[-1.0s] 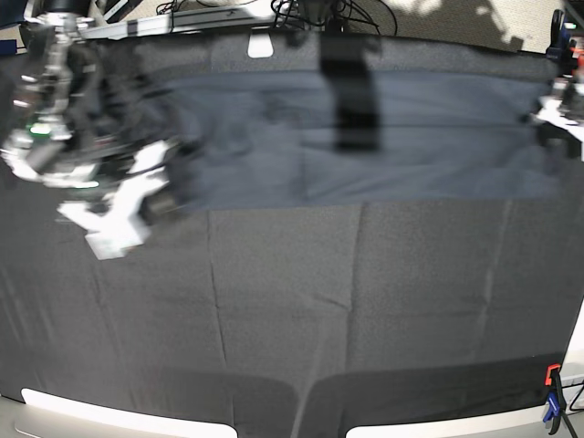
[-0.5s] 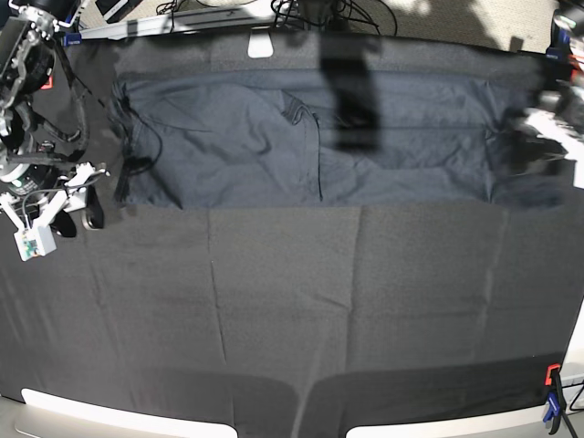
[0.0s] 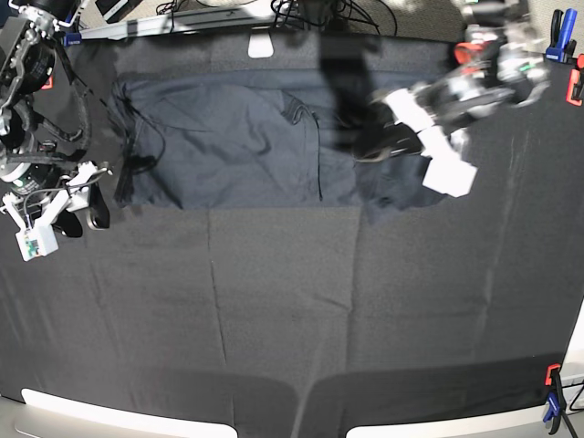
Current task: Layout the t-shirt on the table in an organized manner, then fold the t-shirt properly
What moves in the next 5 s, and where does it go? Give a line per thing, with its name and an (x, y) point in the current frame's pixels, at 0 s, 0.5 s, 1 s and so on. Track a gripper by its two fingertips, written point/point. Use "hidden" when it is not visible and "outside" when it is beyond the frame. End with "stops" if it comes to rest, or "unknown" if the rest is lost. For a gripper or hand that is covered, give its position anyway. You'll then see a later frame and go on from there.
dark navy t-shirt: (288, 141) (287, 140) (286, 139) (285, 139) (286, 139) (285, 141) (288, 149) (338, 148) (358, 149) (363, 150) (363, 150)
robot's left gripper: (365, 162)/(362, 161) (320, 153)/(299, 140) (391, 213)/(367, 203) (435, 221)/(411, 215) (435, 221)/(411, 215) (440, 218)/(416, 212) (457, 212)/(432, 204) (544, 213)/(523, 212) (557, 194)/(537, 193) (552, 197)/(536, 197) (386, 98)/(386, 98)
robot's right gripper: (103, 229)/(80, 237) (103, 229)/(80, 237) (100, 155)/(75, 161) (123, 142)/(104, 142) (150, 141)/(132, 143) (137, 159)/(135, 159) (223, 190)/(220, 192) (394, 178)/(391, 181) (492, 134)/(471, 162) (458, 166)/(435, 198) (335, 238)/(334, 238)

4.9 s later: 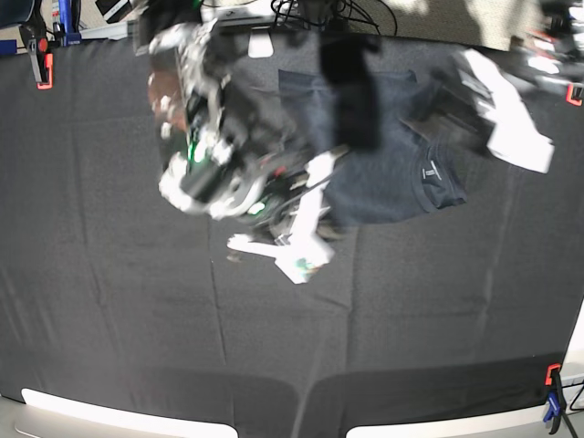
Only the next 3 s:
dark navy t-shirt: (363, 150) (363, 150) (368, 194) (369, 187) stops
robot's left gripper: (414, 124)/(414, 124) (376, 79)/(376, 79) (420, 163)/(420, 163) (433, 192)/(433, 192) (498, 82)/(498, 82) outside outside
robot's right gripper: (344, 241)/(344, 241) (321, 241)/(321, 241) (292, 197)/(292, 198) (293, 159)/(293, 159) (172, 43)/(171, 43) outside outside

